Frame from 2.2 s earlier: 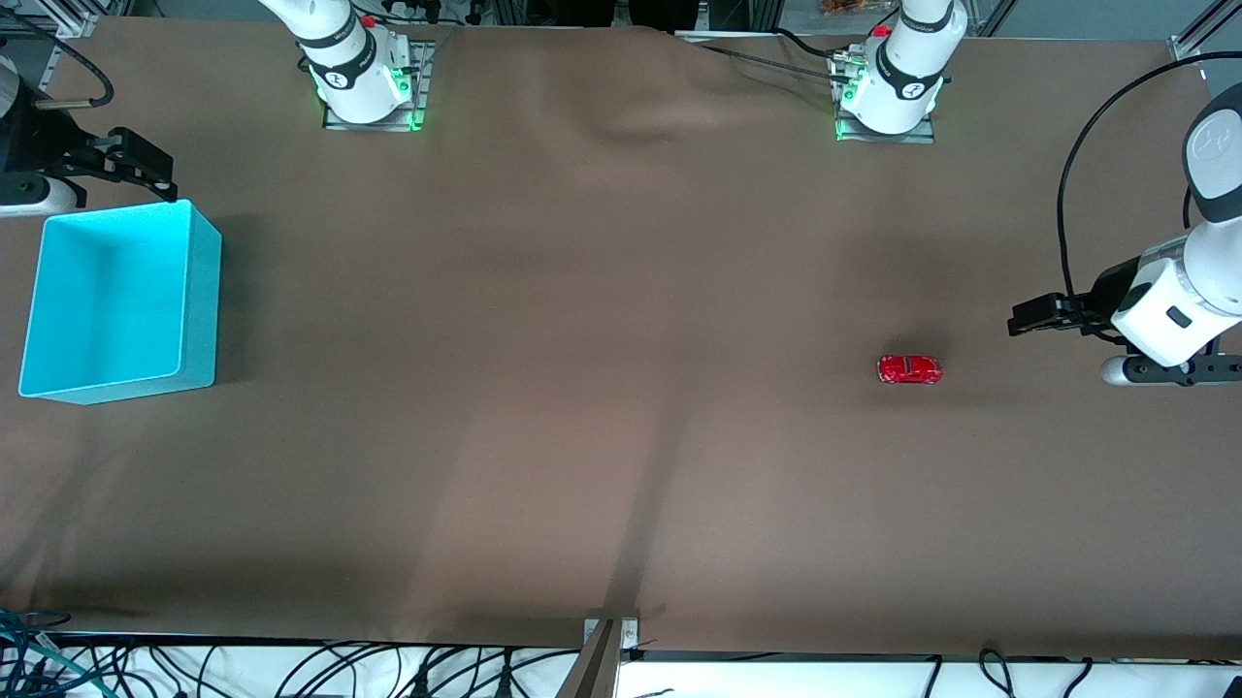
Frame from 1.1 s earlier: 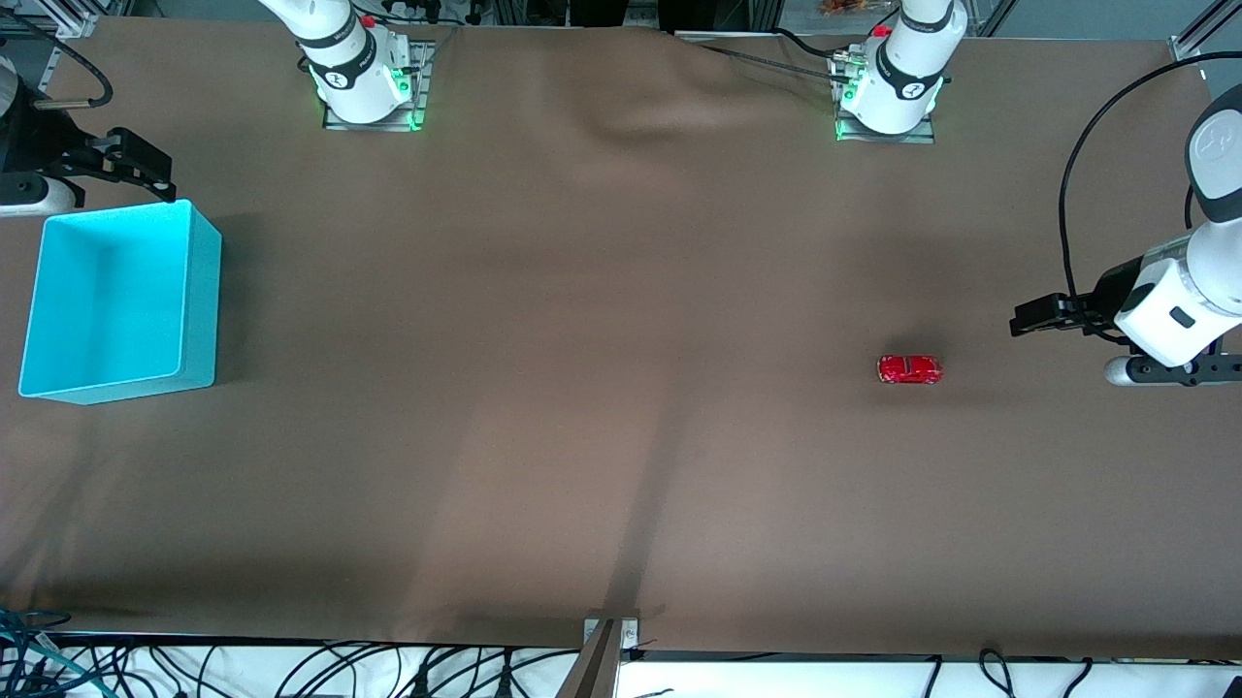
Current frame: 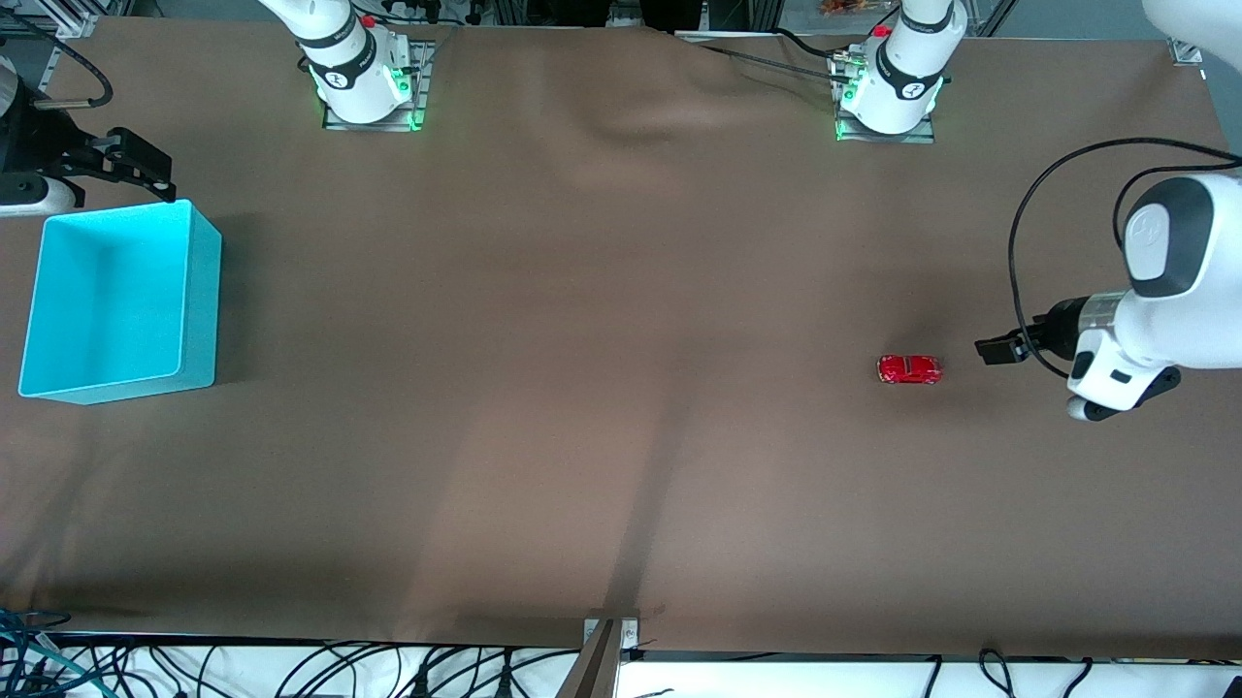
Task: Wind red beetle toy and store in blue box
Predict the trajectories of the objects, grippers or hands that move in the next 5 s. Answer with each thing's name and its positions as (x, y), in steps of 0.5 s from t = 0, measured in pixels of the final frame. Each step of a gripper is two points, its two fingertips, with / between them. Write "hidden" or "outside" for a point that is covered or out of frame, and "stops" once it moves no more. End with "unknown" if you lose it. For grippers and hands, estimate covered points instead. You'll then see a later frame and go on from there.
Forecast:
red beetle toy car: (908, 368) (908, 368) (908, 368) (908, 368) (908, 368) (905, 371) (873, 371) (836, 368) (847, 369) (878, 373) (907, 376)
robot's left gripper: (960, 379)/(989, 332) (934, 377)/(948, 329) (914, 392)/(915, 344) (906, 393)/(908, 346) (903, 384)/(904, 361) (863, 387)/(862, 364) (828, 380)/(825, 357) (839, 380)/(837, 357) (871, 384)/(870, 361) (903, 389)/(903, 366) (905, 389)/(906, 366)

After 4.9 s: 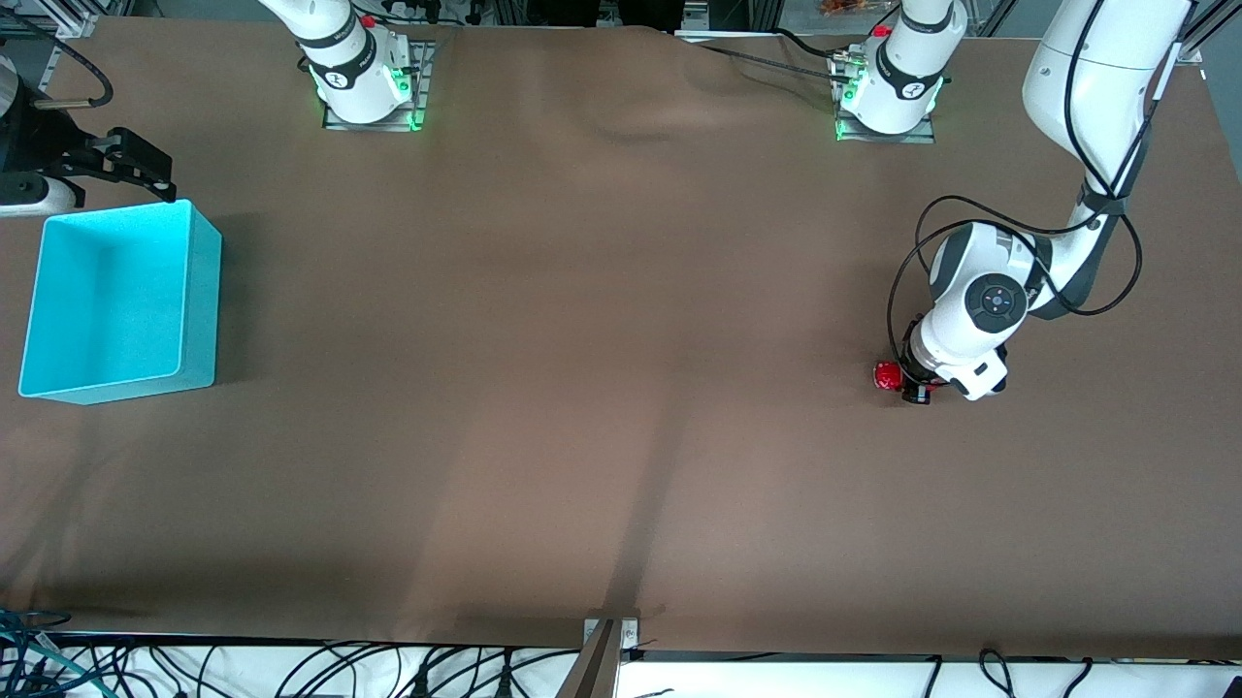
red beetle toy car: (906, 376) (911, 376) (921, 378) (924, 378) (921, 378) (869, 371) (700, 350) (462, 322) (293, 302) (253, 299) (254, 299)
robot's left gripper: (904, 389)/(905, 366) (915, 391)/(917, 368) (917, 392)/(918, 369) (912, 397)/(914, 367) (914, 411)/(917, 368) (911, 415)/(914, 370) (915, 439)/(922, 390) (929, 439)/(954, 392) (941, 420)/(989, 382) (958, 366)/(1021, 346) (1000, 331)/(1067, 326)

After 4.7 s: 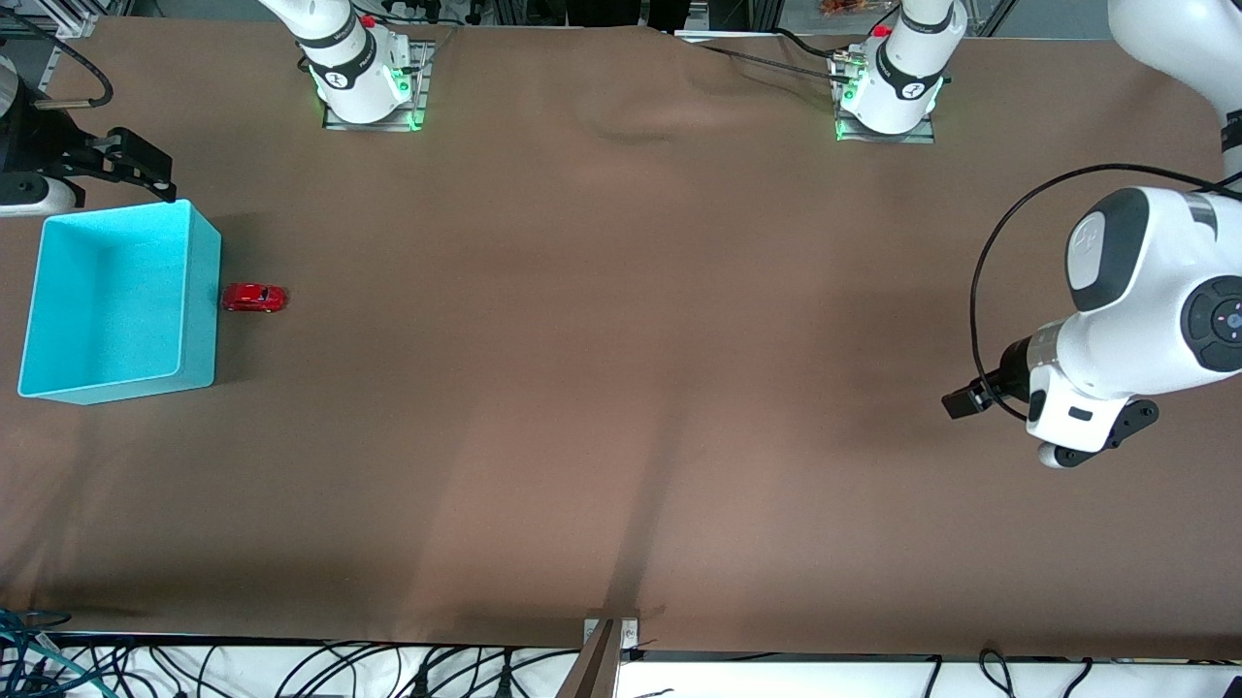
robot's left gripper: (977, 343)/(1042, 331) (999, 326)/(1067, 322) (991, 314)/(1058, 310) (990, 319)/(1057, 315) (994, 323)/(1062, 320) (1004, 326)/(1073, 323) stops
robot's right gripper: (86, 202)/(169, 195) (85, 202)/(169, 195) (83, 202)/(167, 195) (84, 198)/(166, 199) (87, 187)/(159, 214) (77, 178)/(115, 232) (77, 171)/(102, 234) (77, 171)/(99, 236) (68, 176)/(88, 242) (99, 212)/(117, 274) (152, 241)/(163, 296)

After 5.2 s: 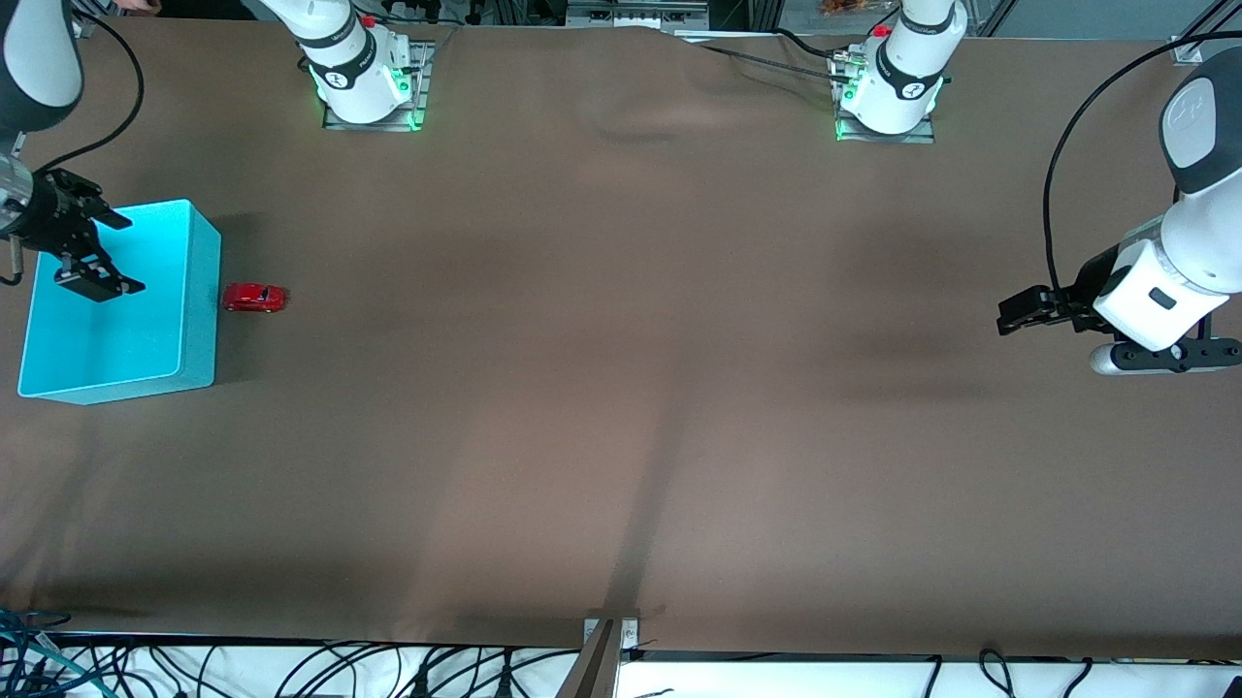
red beetle toy car: (254, 299) (254, 299) (254, 299) (254, 299) (254, 299) (254, 299) (254, 298) (250, 296) (243, 288) (222, 268) (182, 244)
robot's right gripper: (170, 244)/(178, 298) (207, 255)/(210, 305) (242, 270)/(245, 317) (246, 279)/(247, 324) (251, 281)/(252, 326) (256, 294)/(256, 318) (255, 294)/(255, 318) (239, 280)/(243, 305) (218, 266)/(230, 292) (179, 243)/(201, 264) (118, 222)/(145, 239)

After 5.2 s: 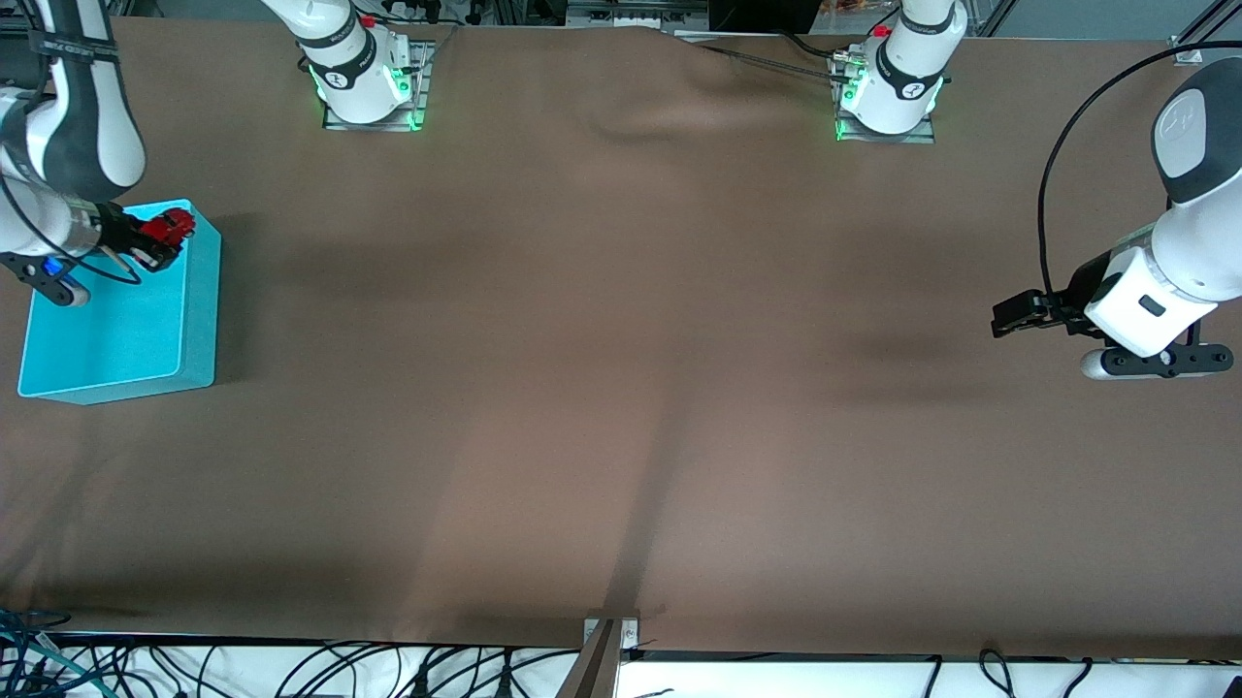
red beetle toy car: (163, 235) (101, 217) (91, 235) (107, 266) (123, 295) (137, 304) (149, 311) stops
robot's right gripper: (95, 219)/(124, 233) (84, 240)/(115, 247) (92, 265)/(123, 268) (115, 304)/(145, 306) (130, 312)/(158, 314) (143, 318)/(170, 320) (137, 321)/(185, 327) (109, 300)/(162, 308) (75, 265)/(131, 275) (13, 211)/(77, 224) outside/(56, 167)

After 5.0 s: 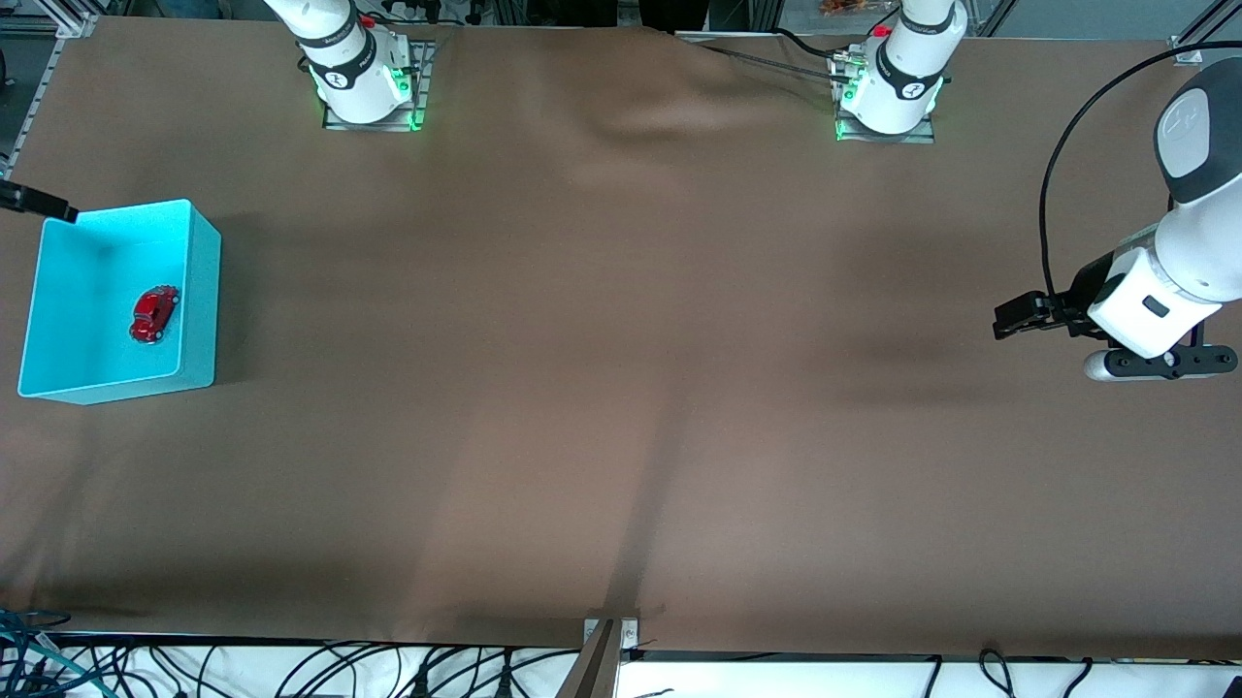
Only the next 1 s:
robot's right gripper: outside/(56, 167) (80, 174)/(152, 196) (116, 192)/(187, 212)

